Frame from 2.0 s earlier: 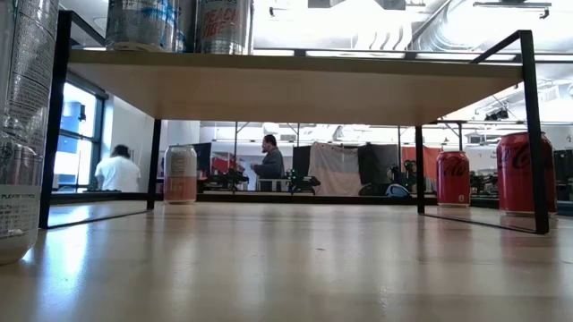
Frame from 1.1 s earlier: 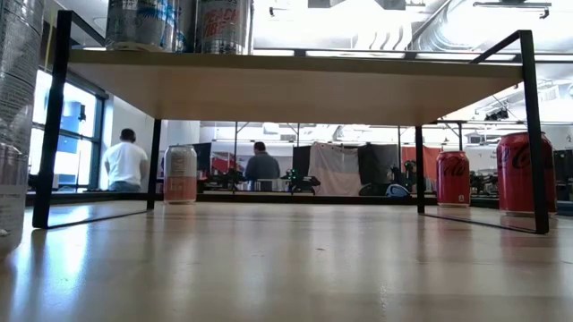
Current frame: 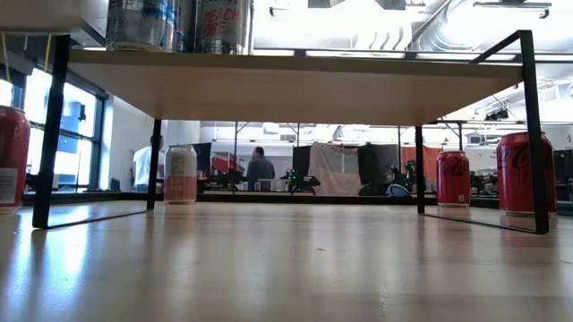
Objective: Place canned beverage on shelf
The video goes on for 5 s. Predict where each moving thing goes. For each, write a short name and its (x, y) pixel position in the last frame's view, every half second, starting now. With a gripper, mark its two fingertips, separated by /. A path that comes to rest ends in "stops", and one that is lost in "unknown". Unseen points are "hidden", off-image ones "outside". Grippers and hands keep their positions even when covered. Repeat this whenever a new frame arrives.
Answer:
tall silver can with green print: (40, 13) hidden hidden (266, 3) (229, 12) (213, 22) stops

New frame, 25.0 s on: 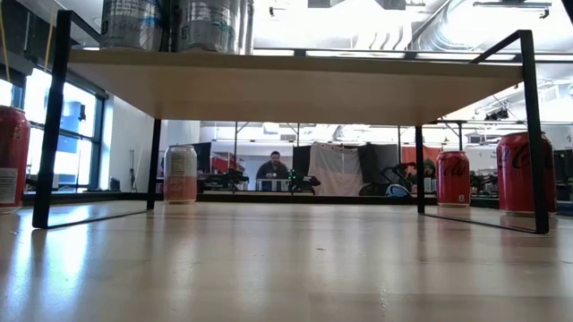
right gripper: outside outside outside outside outside outside outside outside (463, 25)/(482, 38) (499, 95)/(531, 100) (495, 131)/(540, 131)

